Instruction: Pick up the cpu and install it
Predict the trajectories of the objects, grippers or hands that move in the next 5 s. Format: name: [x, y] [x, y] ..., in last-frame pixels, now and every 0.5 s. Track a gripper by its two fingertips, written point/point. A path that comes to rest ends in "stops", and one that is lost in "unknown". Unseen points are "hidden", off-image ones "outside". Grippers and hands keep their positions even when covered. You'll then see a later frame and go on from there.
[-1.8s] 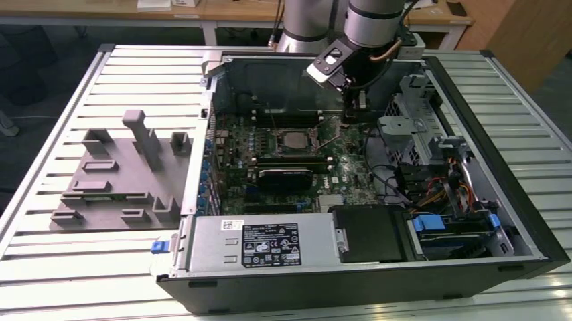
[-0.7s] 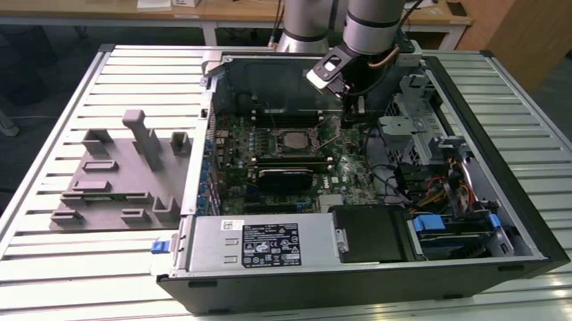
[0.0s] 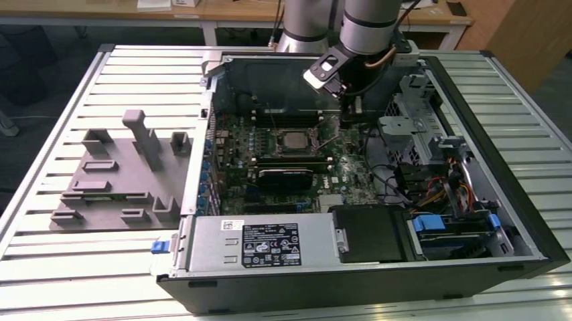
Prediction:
metal CPU socket load plate: [325, 132] [323, 131] [321, 130] [317, 130] [314, 129] [310, 131] [298, 138] stops
gripper: [344, 126]/[344, 126] [340, 126]/[340, 126] [336, 126]/[336, 126] [330, 126]/[330, 126] [324, 126]/[324, 126] [319, 126]/[319, 126] [318, 126]/[318, 126] [316, 126]/[316, 126] [316, 126]/[315, 126] [312, 127]/[312, 127] [309, 129]/[309, 128]

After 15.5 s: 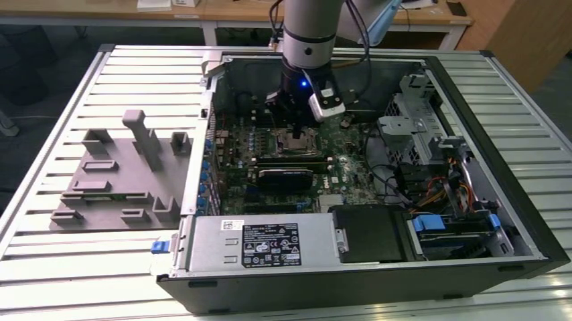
gripper: [297, 136]/[296, 136] [297, 136]/[296, 136] [293, 137]/[293, 137] [292, 138]/[291, 138] [288, 139]/[288, 139] [285, 140]/[285, 140] stops

